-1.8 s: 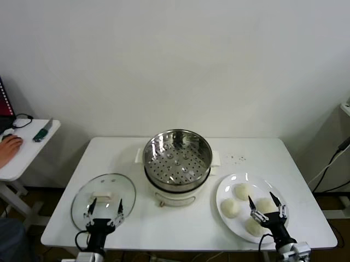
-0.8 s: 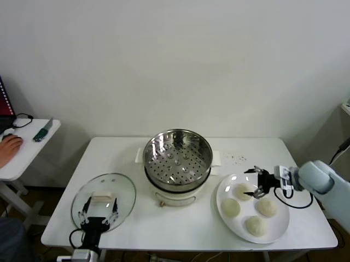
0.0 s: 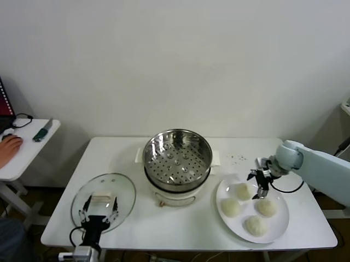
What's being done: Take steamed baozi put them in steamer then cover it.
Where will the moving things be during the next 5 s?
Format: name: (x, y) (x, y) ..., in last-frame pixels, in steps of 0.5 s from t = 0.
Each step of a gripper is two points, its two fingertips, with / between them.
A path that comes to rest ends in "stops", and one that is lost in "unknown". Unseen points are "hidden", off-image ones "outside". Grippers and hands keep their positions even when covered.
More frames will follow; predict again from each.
white baozi: (244, 192) (244, 192) (244, 191) (241, 177) (237, 155) (217, 143) (191, 142) (182, 145) (177, 149) stops
robot's left gripper: (91, 195)/(115, 196) (90, 195)/(115, 196) (90, 196)/(114, 196) (89, 197)/(114, 198) (90, 199)/(115, 200) (90, 201)/(115, 202) (87, 202)/(111, 203) (89, 203)/(114, 204) (89, 204)/(113, 204) (87, 207)/(112, 207) (88, 205)/(114, 205)
robot's right gripper: (249, 181)/(253, 200) (245, 183)/(249, 201) (243, 184)/(248, 201) (244, 181)/(249, 196) (234, 149)/(244, 164) (209, 130)/(225, 139) (180, 139)/(198, 142) (171, 148)/(188, 149) (170, 146)/(189, 148) (176, 132)/(195, 139) (214, 135)/(224, 153)

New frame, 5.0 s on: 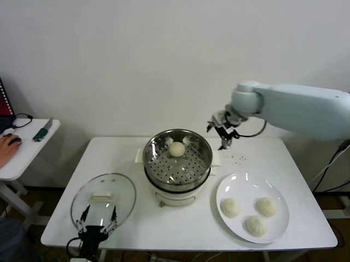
white baozi: (230, 207) (230, 207) (230, 207) (230, 207) (232, 201) (233, 195) (216, 178) (194, 158) (175, 144) (170, 152) (166, 159)
robot's left gripper: (88, 205)/(114, 205) (87, 204)/(112, 205) (83, 208)/(109, 208) (84, 209)/(109, 208) (84, 208)/(110, 207) (87, 208)/(112, 207) (93, 204)/(118, 204) (101, 205)/(126, 207) (104, 202)/(128, 205) stops
robot's right gripper: (214, 135)/(224, 153) (245, 174)/(251, 194) (241, 193)/(247, 214) (234, 197)/(239, 217) (231, 200)/(235, 217) (232, 192)/(237, 209) (232, 152)/(237, 168) (201, 131)/(205, 147) (172, 142)/(175, 156) (164, 155)/(167, 169) (165, 152)/(169, 170)

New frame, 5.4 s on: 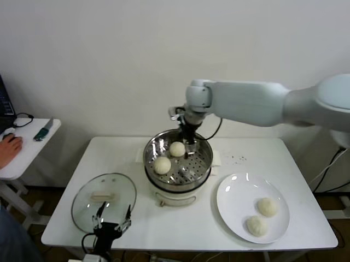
white baozi: (256, 226) (256, 226) (256, 226) (256, 226) (256, 226) (256, 225) (256, 223) (238, 193) (219, 163) (203, 151) (191, 165)
robot's left gripper: (105, 201)/(129, 204) (105, 199)/(128, 202) (103, 201)/(127, 204) (102, 204)/(126, 206) (102, 205)/(126, 207) (100, 206)/(124, 208) (100, 206)/(124, 208) (102, 206)/(126, 208) (105, 205)/(128, 207) (103, 205)/(127, 207) (102, 205)/(125, 207)
robot's right gripper: (185, 141)/(190, 159) (231, 158)/(240, 178) (256, 195)/(267, 217) (256, 211)/(266, 233) (254, 214)/(265, 236) (254, 219)/(265, 238) (254, 215)/(264, 233) (246, 192)/(260, 206) (224, 150)/(241, 159) (188, 149)/(205, 153) (177, 169)/(194, 171)

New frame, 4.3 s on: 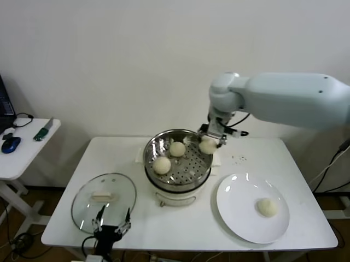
white baozi: (208, 145) (196, 159) (184, 174) stops
white baozi: (267, 207) (267, 207) (267, 207) (267, 207) (267, 207) (267, 207) (267, 207) (267, 207) (267, 207) (267, 207) (259, 187)
robot's right gripper: (201, 143)/(218, 149) (178, 162)/(196, 164) (178, 174)/(195, 175) (175, 172)/(197, 174) (182, 150)/(203, 154) (222, 145)/(238, 161) (257, 173)/(267, 194) (269, 193)/(277, 214) (268, 196)/(275, 217) (266, 199)/(273, 217) (264, 192)/(270, 208)

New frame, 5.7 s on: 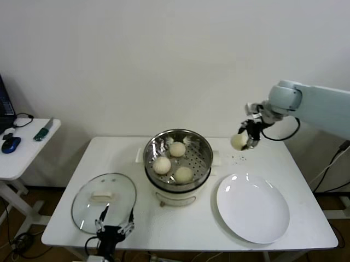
white baozi: (240, 141) (207, 136) (194, 152) (194, 159) stops
robot's left gripper: (108, 205)/(131, 207) (106, 202)/(130, 204) (106, 202)/(130, 204) (109, 202)/(132, 204) (107, 202)/(130, 204) (103, 197)/(127, 199) (99, 190)/(123, 193) (89, 185)/(113, 191) (92, 184)/(104, 197) (97, 186)/(103, 200) (98, 179)/(101, 193)
robot's right gripper: (240, 135)/(244, 151) (208, 130)/(211, 145) (196, 146)/(199, 161) (194, 150)/(198, 167) (197, 140)/(201, 157) (201, 129)/(201, 149) (211, 123)/(201, 141) (234, 129)/(216, 140) (257, 154)/(237, 159) (262, 165)/(243, 169) (263, 173)/(243, 177)

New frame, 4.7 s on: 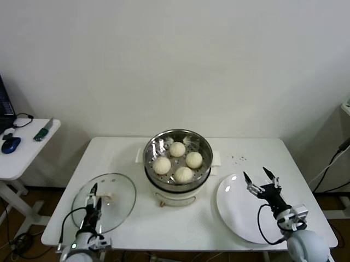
glass lid with white handle: (103, 203) (103, 203) (102, 202) (102, 197) (108, 178) (114, 160) (132, 153) (159, 153) (176, 154) stops
robot's left gripper: (97, 184)/(101, 197) (99, 176)/(102, 189) (101, 179)/(103, 186) (99, 179)/(99, 180) (85, 167)/(86, 169) (95, 138)/(96, 140) (131, 125)/(132, 127) (161, 128)/(161, 130) (175, 133)/(175, 134) (178, 134)/(178, 136) (178, 136)/(178, 137)
robot's right gripper: (264, 168)/(244, 172) (263, 175)/(243, 179) (260, 176)/(241, 181) (259, 174)/(240, 179) (262, 169)/(242, 174) (259, 166)/(240, 172) (260, 167)/(241, 173) (266, 171)/(247, 177) (267, 174)/(248, 180) (264, 175)/(245, 181) (263, 176)/(244, 182)

